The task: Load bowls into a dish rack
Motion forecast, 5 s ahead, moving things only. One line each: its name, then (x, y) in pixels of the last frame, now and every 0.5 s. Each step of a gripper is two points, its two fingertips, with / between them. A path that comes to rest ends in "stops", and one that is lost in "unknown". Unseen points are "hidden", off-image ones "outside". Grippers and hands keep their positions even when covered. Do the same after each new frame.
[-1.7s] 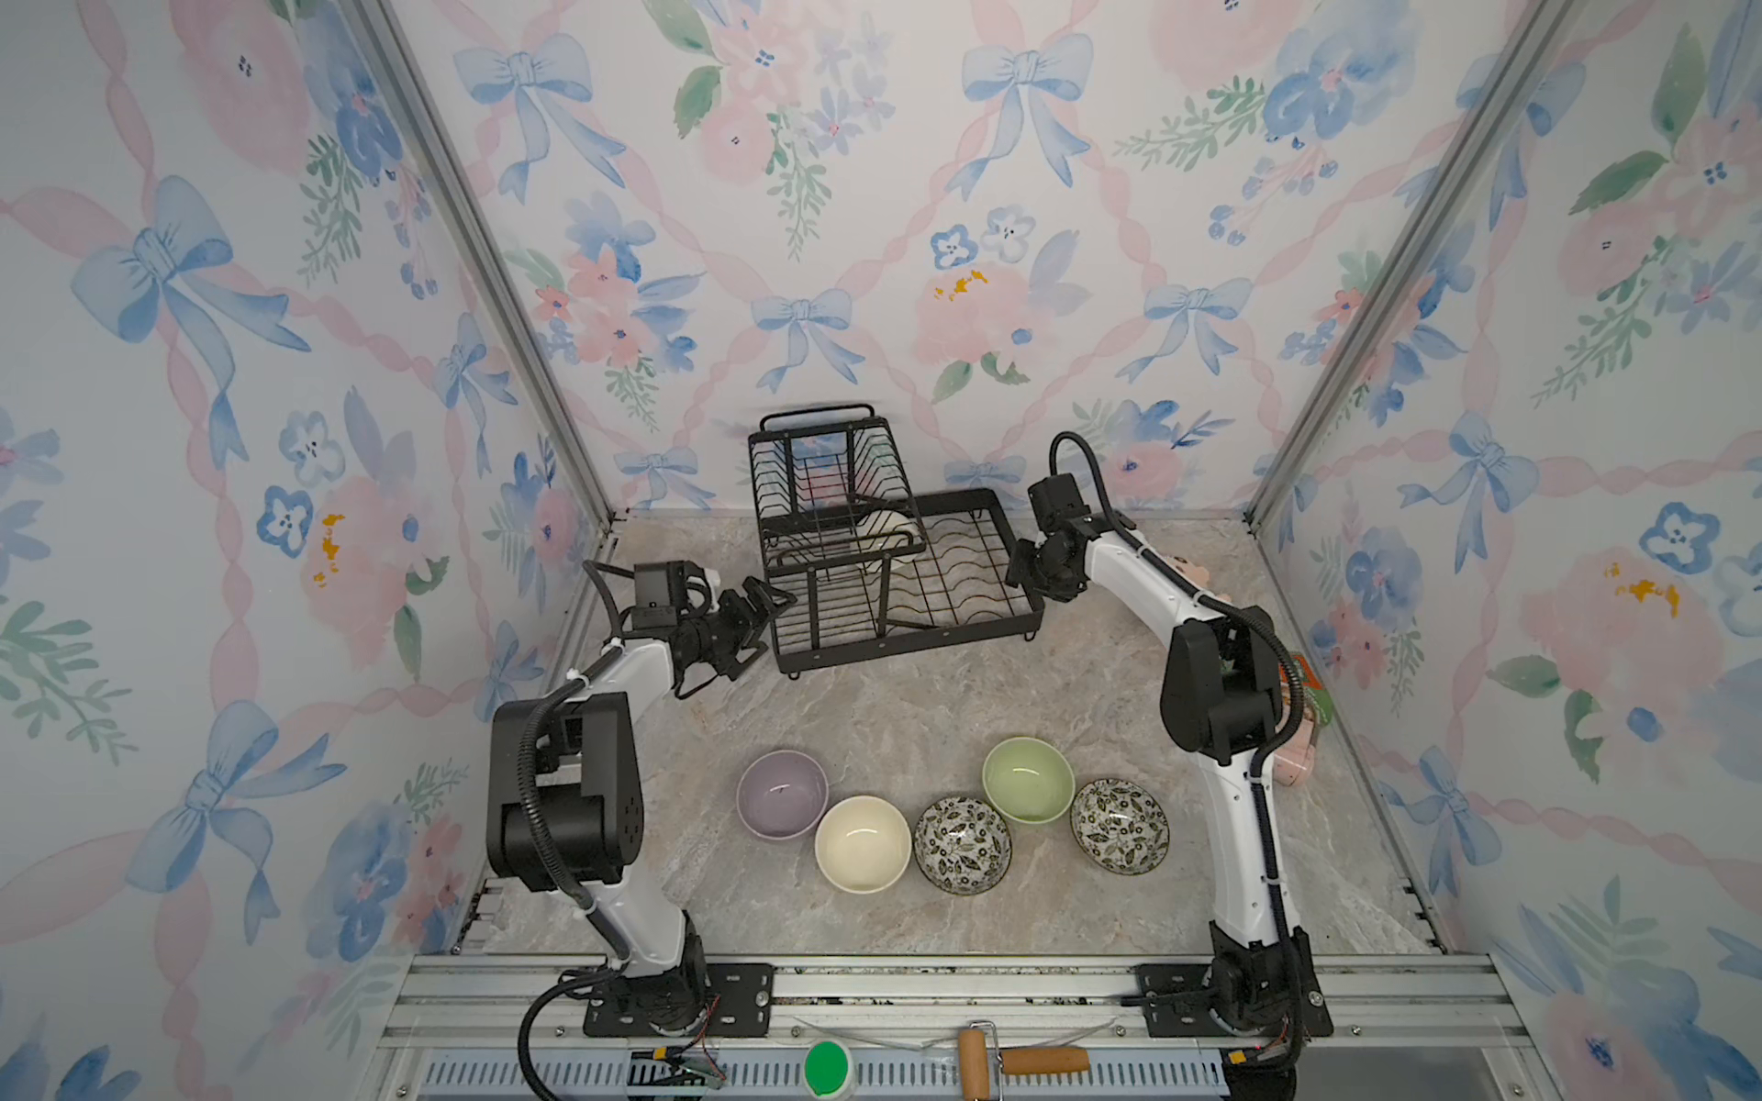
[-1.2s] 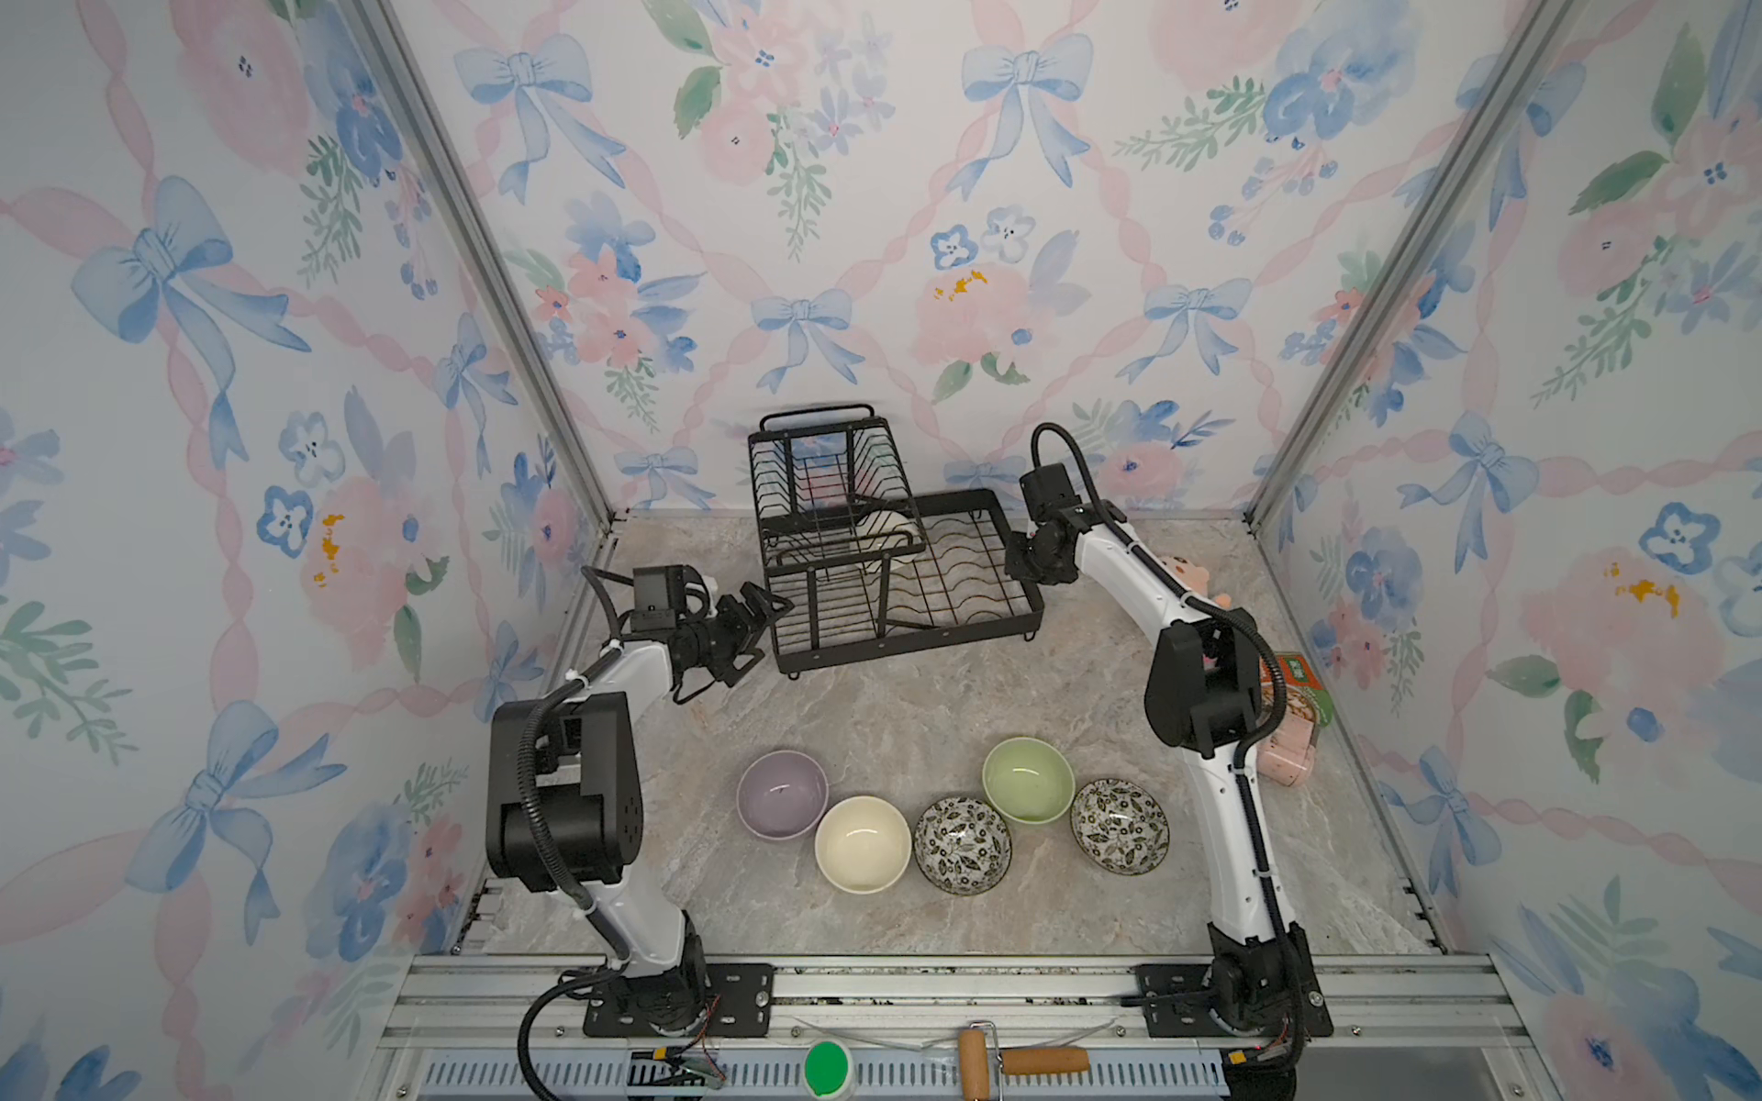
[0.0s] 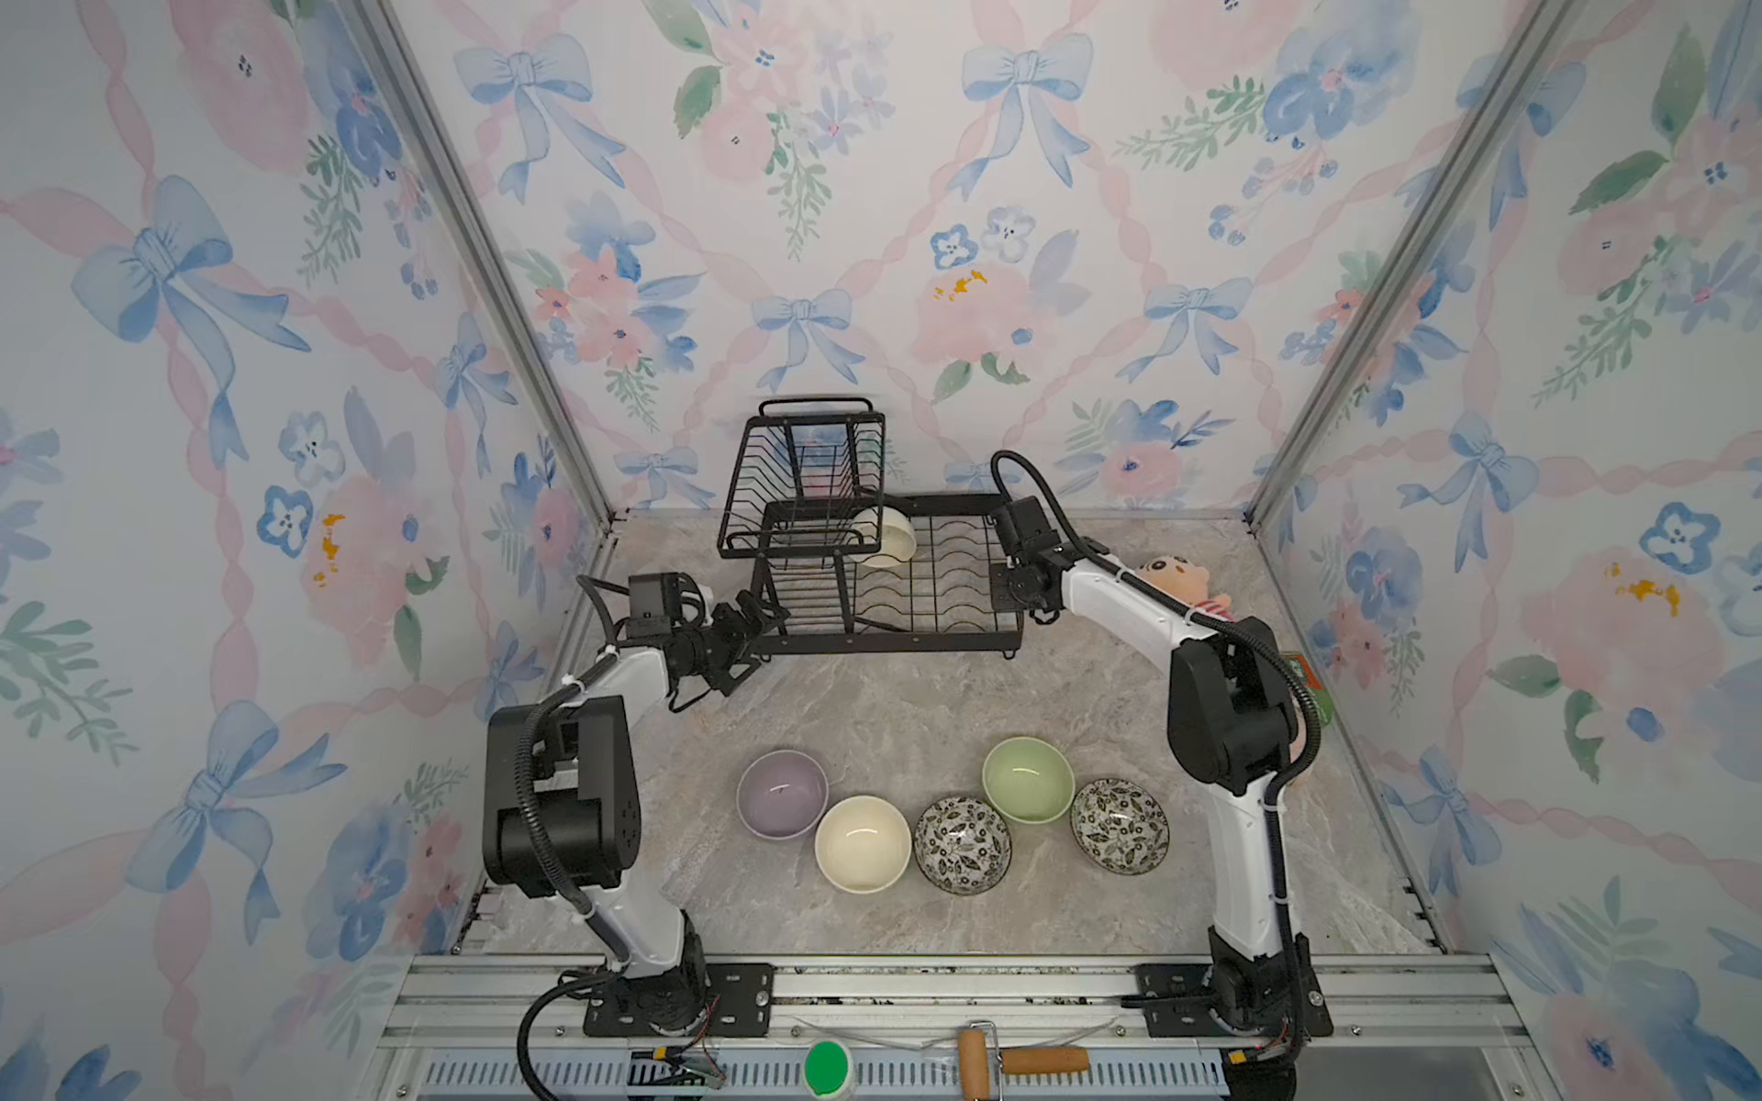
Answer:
black wire dish rack: (856, 539) (881, 562) stops
green bowl: (1027, 779) (1027, 779) (1027, 779) (1027, 779) (1027, 779) (1027, 779) (1027, 779) (1025, 772) (1017, 742) (1022, 723) (1018, 693)
robot's left gripper: (759, 662)/(786, 614) (760, 686)/(789, 638) (766, 701)/(802, 658) (766, 721)/(810, 682) (807, 703)/(862, 678) (875, 727)/(943, 736) (849, 694)/(921, 705) (865, 703)/(934, 717) (875, 693)/(944, 700) (854, 714)/(919, 704) (875, 723)/(933, 705)
robot's right gripper: (1014, 588)/(1015, 588) (1036, 613)/(1036, 613) (1035, 605)/(1071, 604) (1065, 572)/(1127, 593) (1094, 615)/(1154, 647) (1043, 755)/(1111, 761) (1041, 767)/(1084, 768) (1048, 762)/(1070, 762) (1051, 740)/(1055, 740) (1060, 729)/(1064, 729) (1062, 685)/(1066, 685)

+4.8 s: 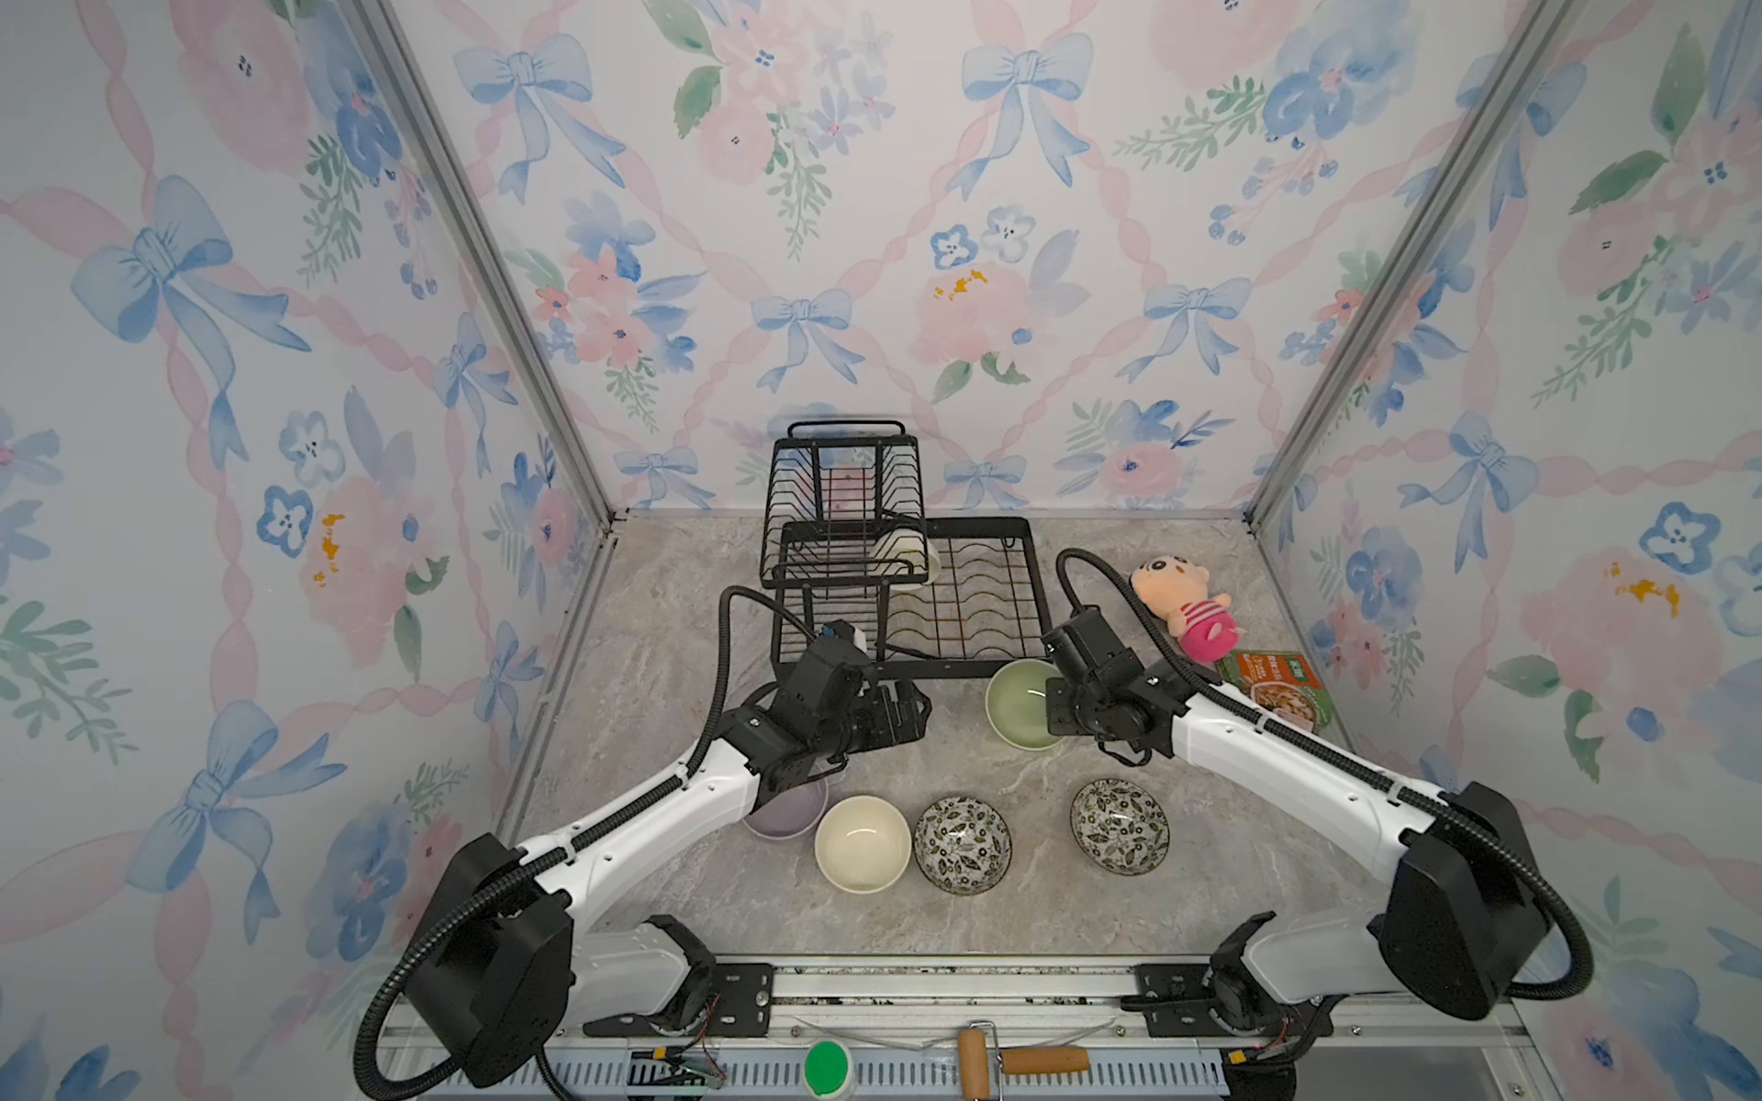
green bowl: (1027, 702) (1005, 680) (979, 682) (961, 686) (949, 692) (936, 698) (913, 684) (946, 689) (965, 673) (978, 651) (988, 630)
robot's left gripper: (866, 721)/(928, 706) (881, 721)/(937, 701) (888, 722)/(940, 704) (908, 722)/(944, 710) (915, 710)/(928, 706) (908, 714)/(911, 713) (873, 695)/(876, 694) (909, 686)/(912, 686) (948, 654)/(952, 654) (961, 650)/(965, 650) (961, 636)/(965, 636)
robot's right gripper: (1067, 703)/(1072, 703) (1049, 674)/(1053, 673) (1024, 669)/(1029, 669) (1002, 671)/(1006, 670) (988, 685)/(992, 685) (946, 683)/(1006, 688) (975, 665)/(1043, 689) (1094, 632)/(1114, 698) (1046, 625)/(1042, 696) (1024, 597)/(1012, 646) (1009, 591)/(1007, 597)

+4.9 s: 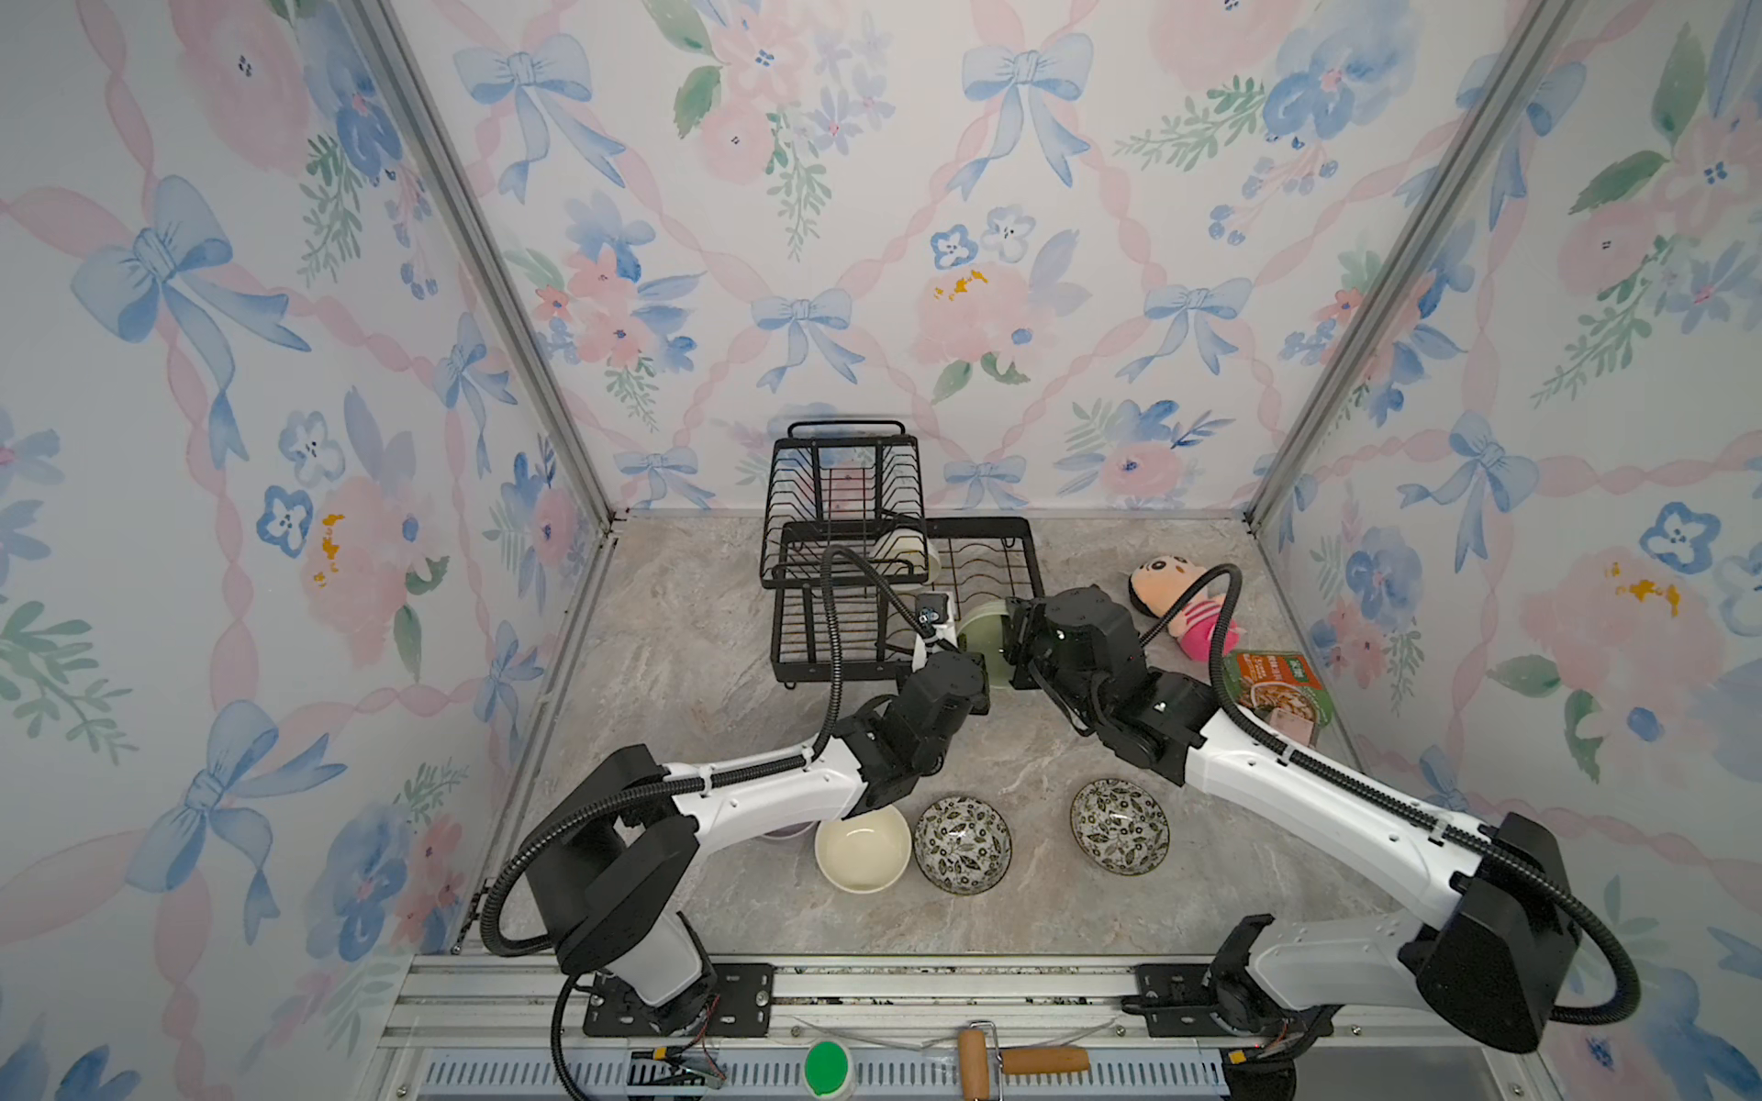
green bowl: (988, 633) (1027, 617) (1013, 592) (972, 582) (947, 578) (937, 581) (930, 585) (924, 587) stops
robot's left gripper: (961, 640)/(965, 640) (918, 635)/(975, 639) (758, 595)/(835, 586) (706, 612)/(759, 572) (732, 603)/(771, 560) (726, 602)/(762, 562) (728, 600)/(764, 565) (719, 568)/(755, 537) (693, 608)/(713, 561) (752, 648)/(772, 600) (757, 663)/(777, 614)
robot's right gripper: (1012, 598)/(1009, 611) (1039, 572)/(1039, 577) (1019, 557)/(1019, 560) (968, 554)/(968, 557) (948, 554)/(948, 557) (935, 548)/(935, 551) (939, 548)/(939, 551) (937, 546)/(937, 549) (923, 549)/(922, 552) (906, 553)/(905, 556) (901, 553)/(901, 556)

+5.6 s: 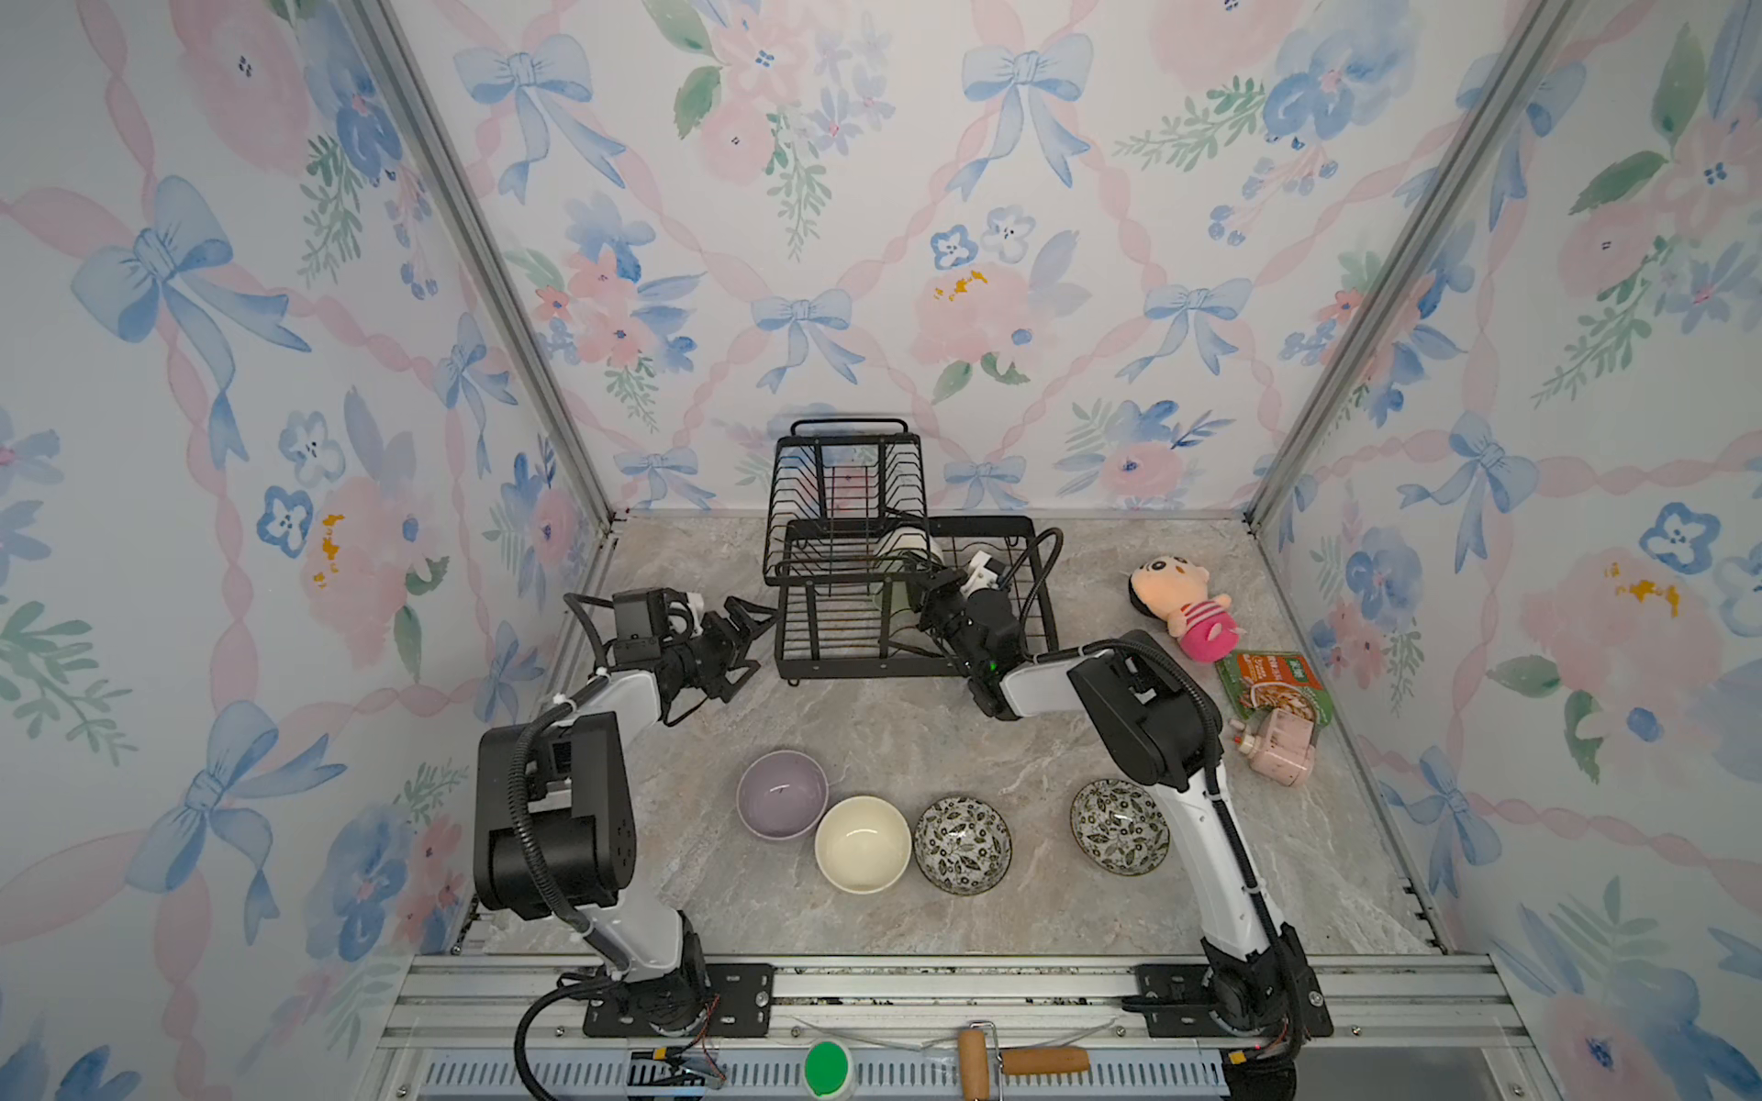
robot's left gripper: (759, 664)/(780, 616) (759, 663)/(780, 615) (759, 666)/(780, 618) (759, 670)/(780, 621) (757, 673)/(779, 624) (732, 693)/(759, 642) (736, 696)/(767, 645) (723, 716)/(767, 670) (797, 765)/(850, 739) (803, 774)/(850, 765) (805, 778)/(826, 780)
robot's right gripper: (903, 554)/(903, 556) (903, 551)/(903, 554) (905, 557)/(904, 569) (912, 554)/(910, 577) (920, 555)/(917, 591) (939, 556)/(940, 605) (990, 552)/(1018, 602) (1005, 618)/(1070, 635) (1002, 653)/(1068, 660) (993, 674)/(1058, 676) (1010, 682)/(1077, 688)

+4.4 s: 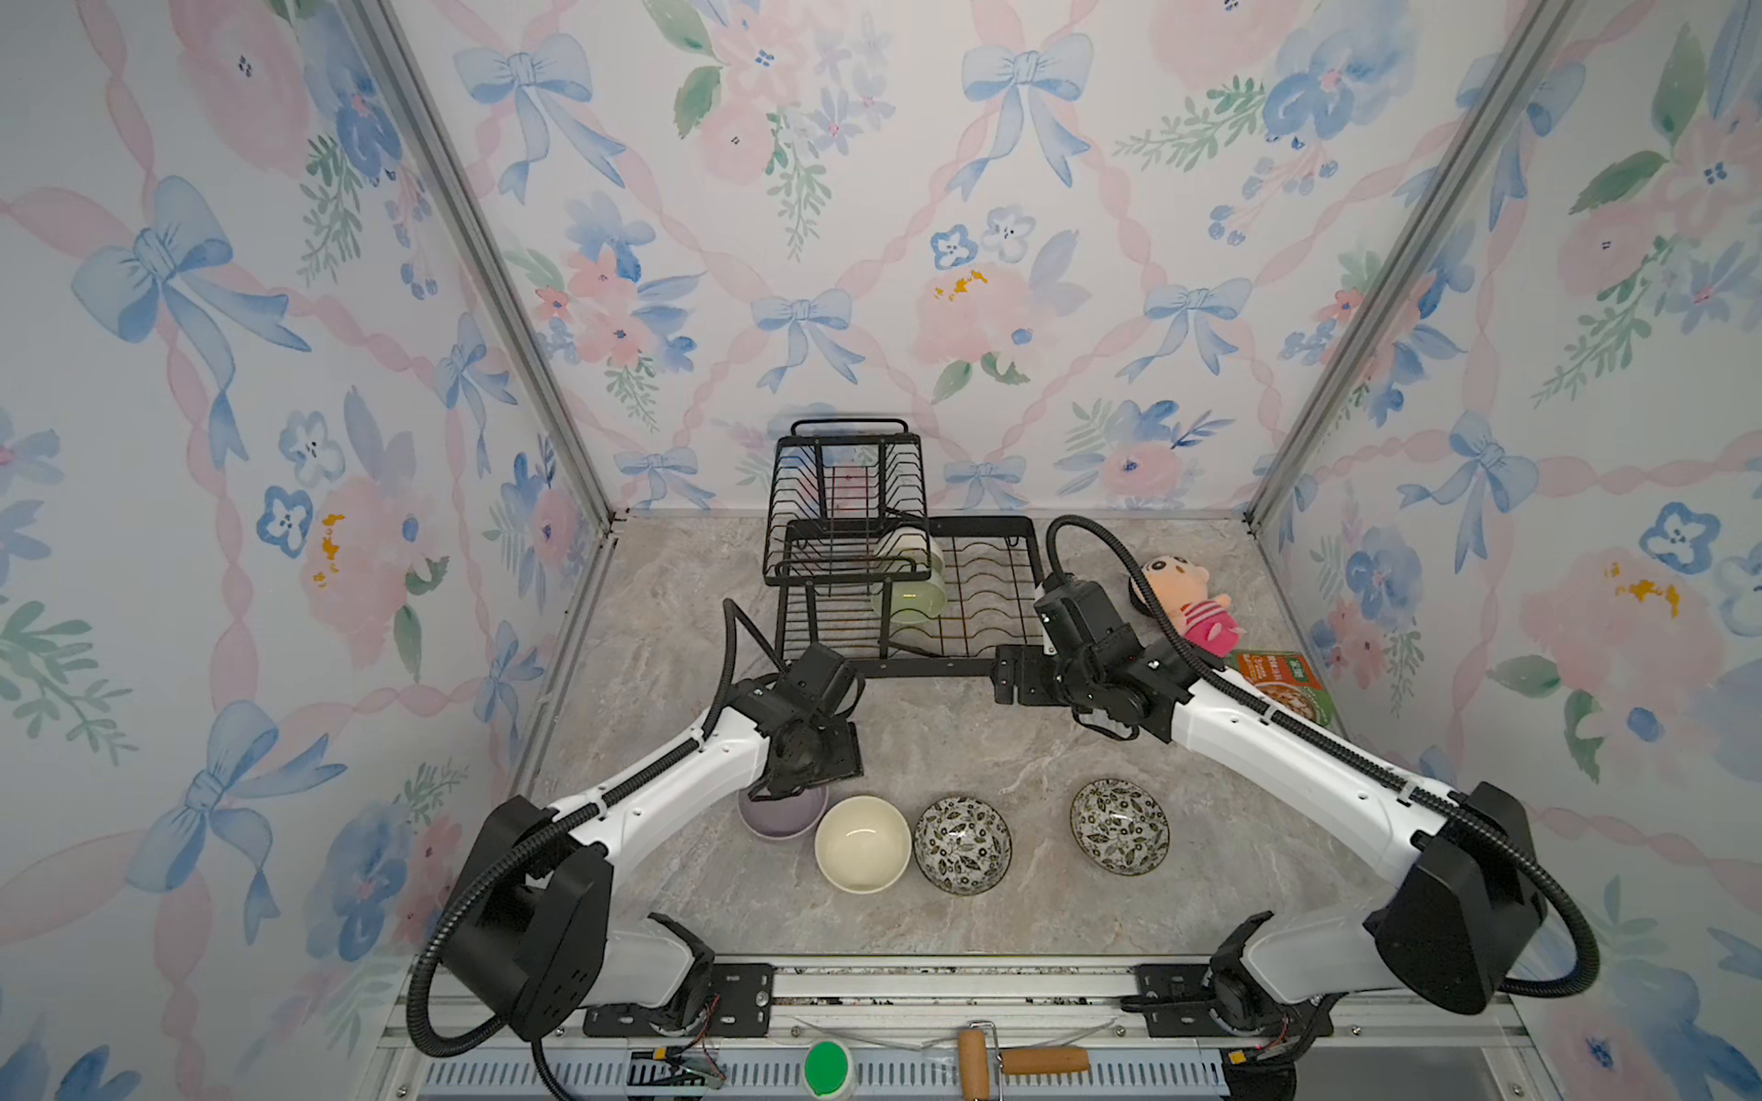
purple bowl: (782, 793) (779, 793) (843, 743) (928, 712) (991, 722) (1012, 728) (1020, 725) (1021, 724) (1018, 725) (1013, 727) (1032, 681)
robot's left gripper: (803, 778)/(853, 765) (799, 781)/(829, 783) (848, 725)/(852, 726) (981, 719)/(984, 719) (1036, 734)/(1039, 735) (1039, 727)/(1060, 733) (989, 648)/(1052, 660) (912, 691)/(986, 691) (891, 713)/(956, 695) (897, 713)/(957, 690) (966, 654)/(1025, 641)
robot's right gripper: (990, 672)/(1056, 673) (1007, 681)/(1073, 687) (1045, 676)/(1112, 693) (1111, 660)/(1174, 692) (1141, 685)/(1199, 727) (1138, 693)/(1195, 737) (1113, 696)/(1169, 736) (1046, 737)/(1103, 757) (1042, 743)/(1079, 756) (1047, 738)/(1053, 740) (1079, 684)/(1083, 684)

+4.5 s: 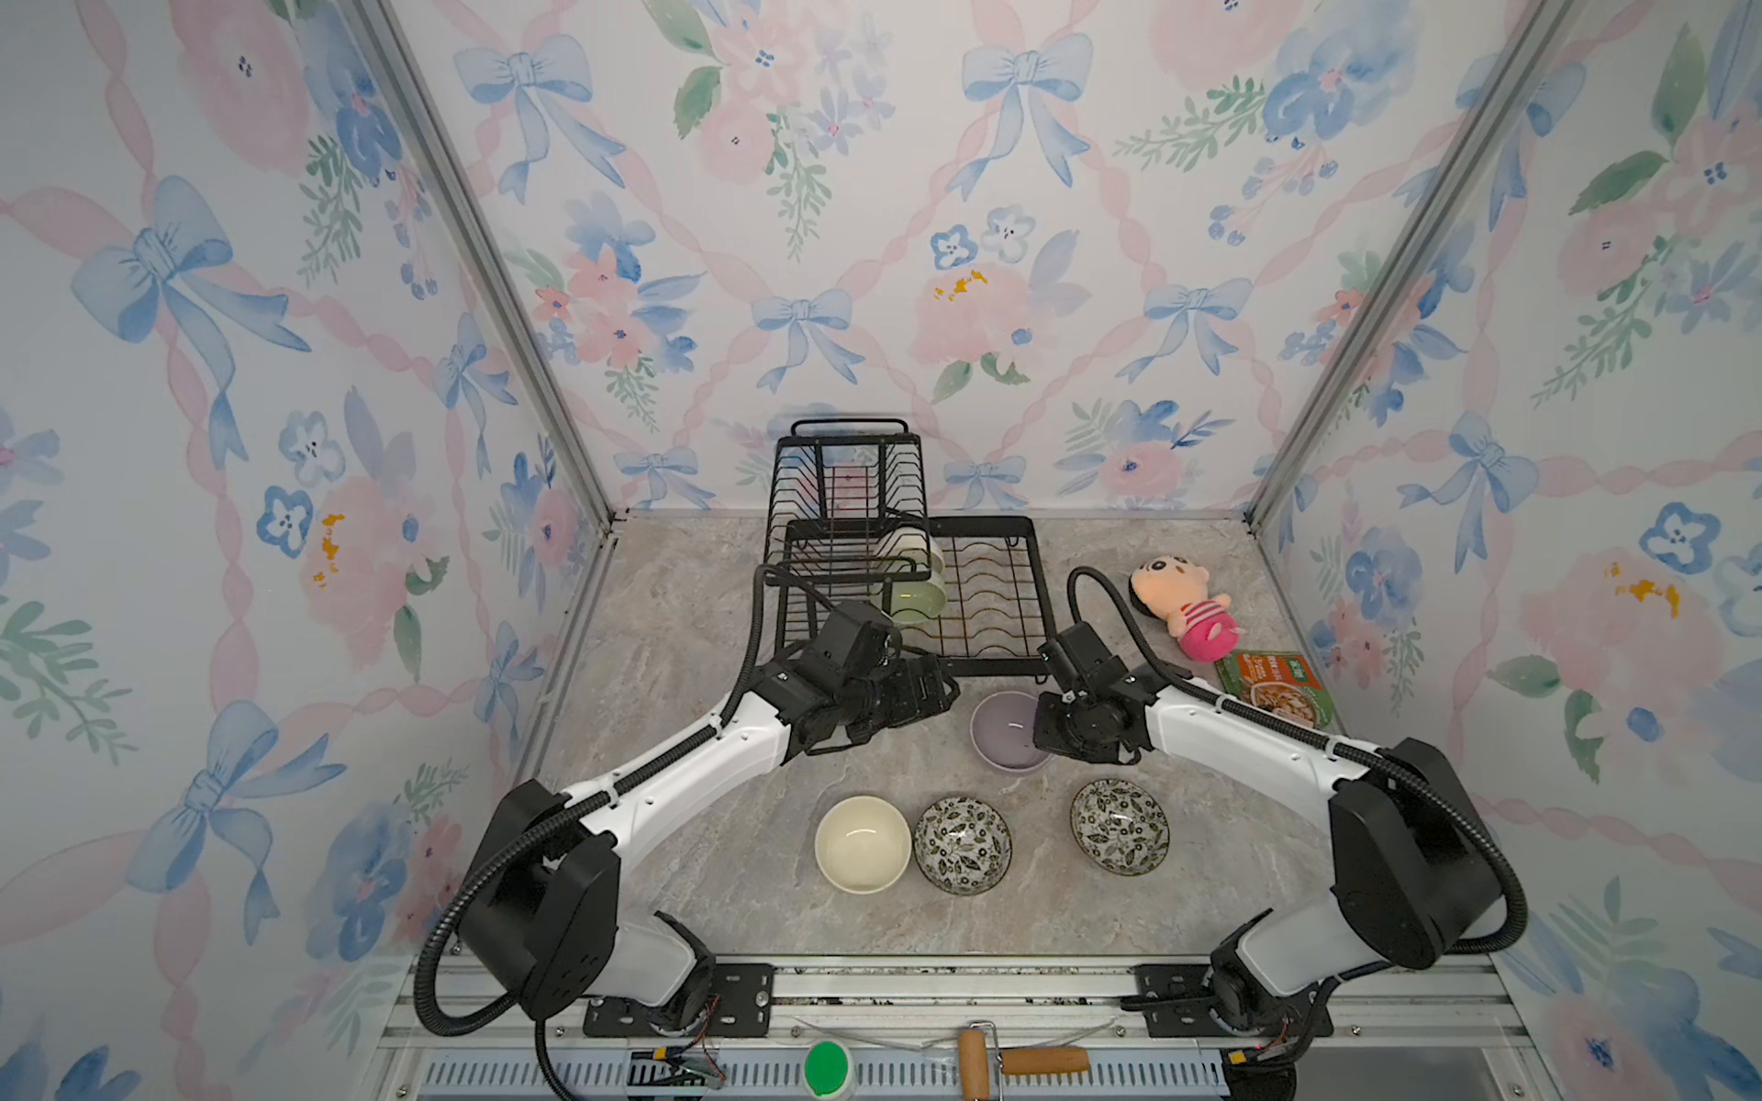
purple bowl: (1013, 727) (1032, 681) (1050, 635) (1061, 614) (1064, 611) (1049, 615) (1054, 574) (1065, 577) (1070, 582) (1066, 567) (1079, 557)
robot's left gripper: (897, 713)/(957, 690) (966, 654)/(1025, 642) (995, 631)/(1042, 624) (1017, 611)/(1033, 608) (1022, 609)/(1038, 606) (1014, 622)/(1021, 621) (1014, 581)/(1020, 580) (1031, 551)/(1037, 551) (1020, 580)/(1026, 581) (1028, 550)/(1034, 551) (1013, 552)/(1028, 556)
robot's right gripper: (1047, 738)/(1053, 740) (1079, 684)/(1082, 685) (1100, 628)/(1104, 628) (1103, 619)/(1107, 619) (1107, 615)/(1112, 616) (1093, 613)/(1099, 613) (1081, 551)/(1138, 591) (1165, 501)/(1165, 576) (1122, 496)/(1101, 571) (1094, 507)/(1079, 557) (1064, 516)/(1063, 521)

